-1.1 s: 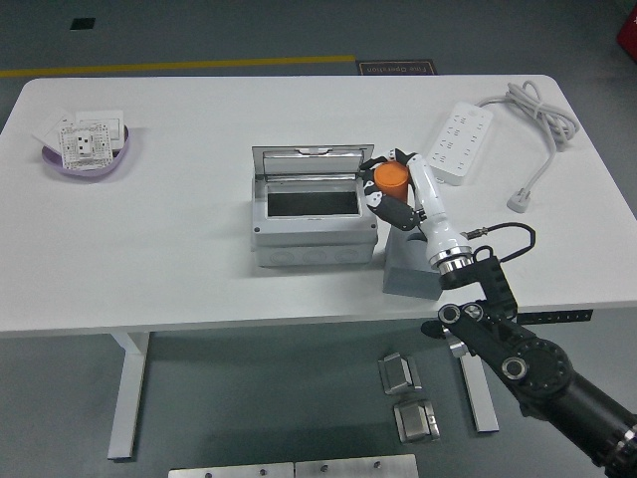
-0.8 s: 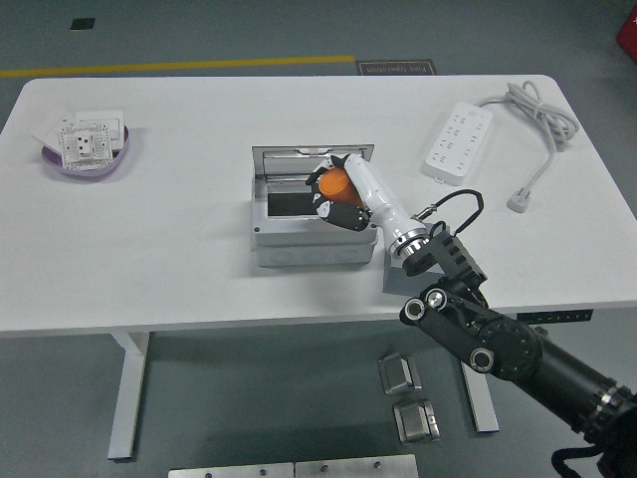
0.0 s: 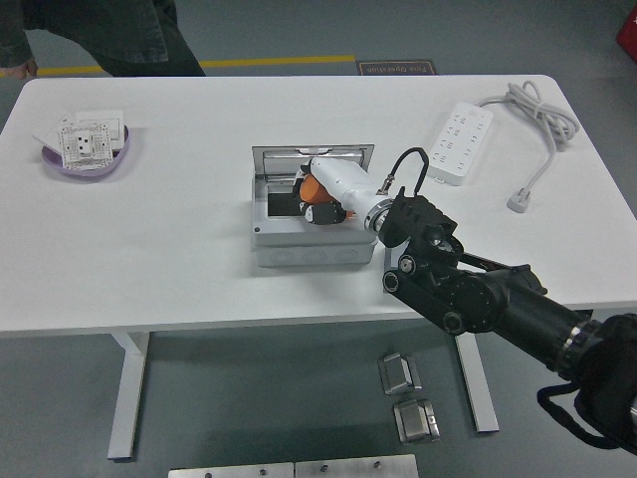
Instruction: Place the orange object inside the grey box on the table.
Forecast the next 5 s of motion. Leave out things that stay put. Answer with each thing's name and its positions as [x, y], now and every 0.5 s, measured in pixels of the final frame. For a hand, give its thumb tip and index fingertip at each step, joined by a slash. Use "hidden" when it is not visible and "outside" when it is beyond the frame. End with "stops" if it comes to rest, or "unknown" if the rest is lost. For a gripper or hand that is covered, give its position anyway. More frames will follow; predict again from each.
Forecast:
orange cylinder: [322, 194] [315, 191] [313, 198] [311, 208] stops
transparent hinged box lid: [313, 161] [313, 161] [313, 161] [313, 161] [313, 161] [312, 164] [312, 174] [313, 195] stops
white and black robot hand: [302, 205]/[295, 193] [292, 203]/[278, 183] [288, 207]/[275, 171] [272, 194]/[265, 156] [273, 156]/[273, 111] [299, 138]/[302, 93] [303, 174]/[298, 140] [315, 203]/[309, 171] [363, 172]/[360, 141] [459, 129]/[466, 100] [545, 116]/[571, 89]
human hand on the left: [35, 74]/[23, 79] [238, 68]/[228, 74] [230, 55]/[220, 59] [194, 53]/[185, 55] [153, 53]/[144, 55] outside [196, 20]/[193, 24] outside outside outside outside
human hand on the right: outside [299, 16]/[304, 21] [363, 9]/[368, 11] [334, 31]/[339, 37] [297, 87]/[303, 106] [294, 136]/[303, 166] [296, 131]/[303, 163] [282, 128]/[291, 157] [230, 108]/[245, 116] outside outside

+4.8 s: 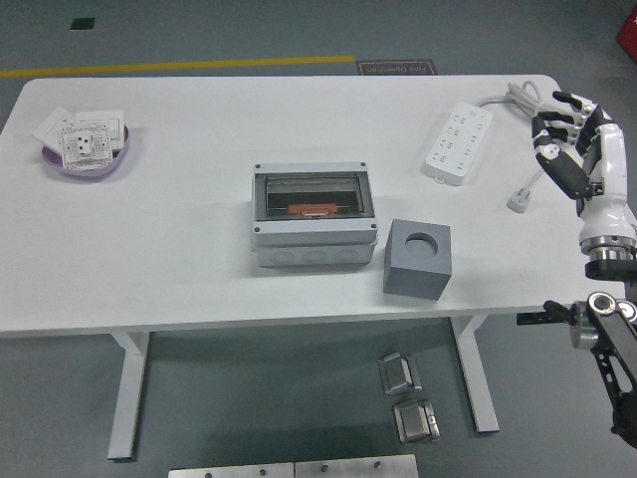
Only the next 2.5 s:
white and black robot hand: [538, 117]/[553, 95] [556, 114]/[597, 82] [550, 123]/[588, 92] [555, 124]/[595, 95] [558, 124]/[599, 95] [560, 123]/[601, 94]

